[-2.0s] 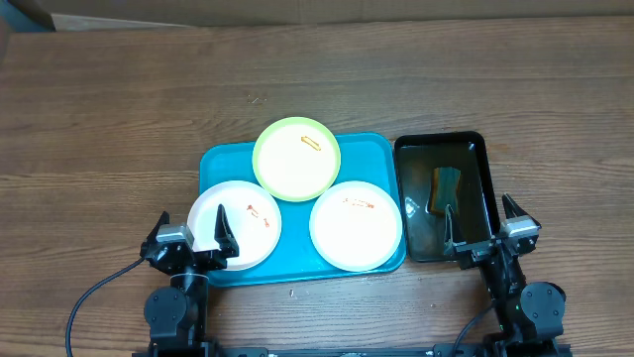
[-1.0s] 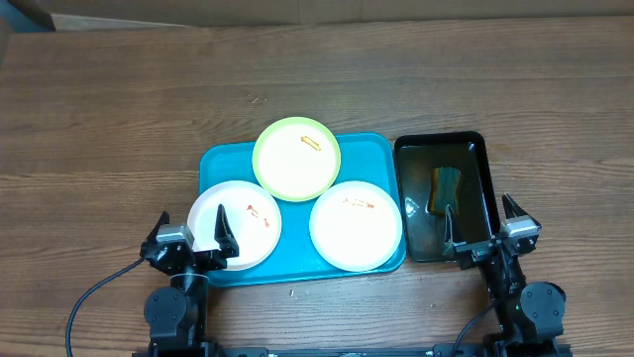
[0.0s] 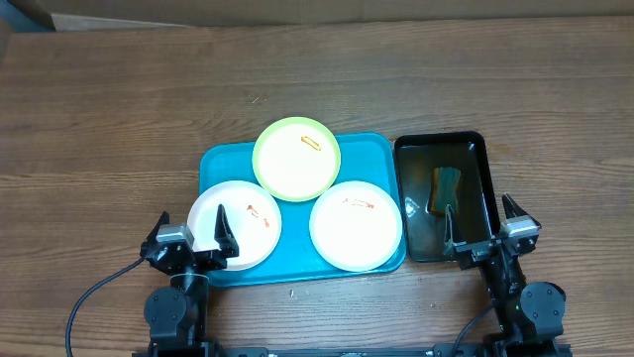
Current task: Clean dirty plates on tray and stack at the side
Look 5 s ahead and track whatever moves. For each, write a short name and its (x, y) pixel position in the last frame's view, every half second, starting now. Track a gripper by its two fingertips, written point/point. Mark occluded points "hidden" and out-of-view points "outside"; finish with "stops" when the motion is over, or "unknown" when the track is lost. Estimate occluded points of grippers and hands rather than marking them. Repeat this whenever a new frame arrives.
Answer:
robot's left gripper: (169, 213)/(220, 207) (169, 213)/(220, 207) (169, 213)/(220, 207) (169, 213)/(220, 207) (170, 205)/(224, 204) (170, 150)/(226, 144) (233, 157)/(273, 145) (244, 161)/(286, 152) (242, 168)/(285, 160) (239, 179)/(280, 171) (233, 184)/(280, 175)
robot's right gripper: (449, 208)/(501, 198) (449, 208)/(501, 198) (449, 208)/(501, 198) (449, 208)/(501, 198) (449, 208)/(501, 197) (449, 208)/(502, 197) (449, 208)/(502, 197) (449, 208)/(501, 198) (449, 208)/(502, 197) (449, 208)/(501, 198) (461, 203)/(519, 195)

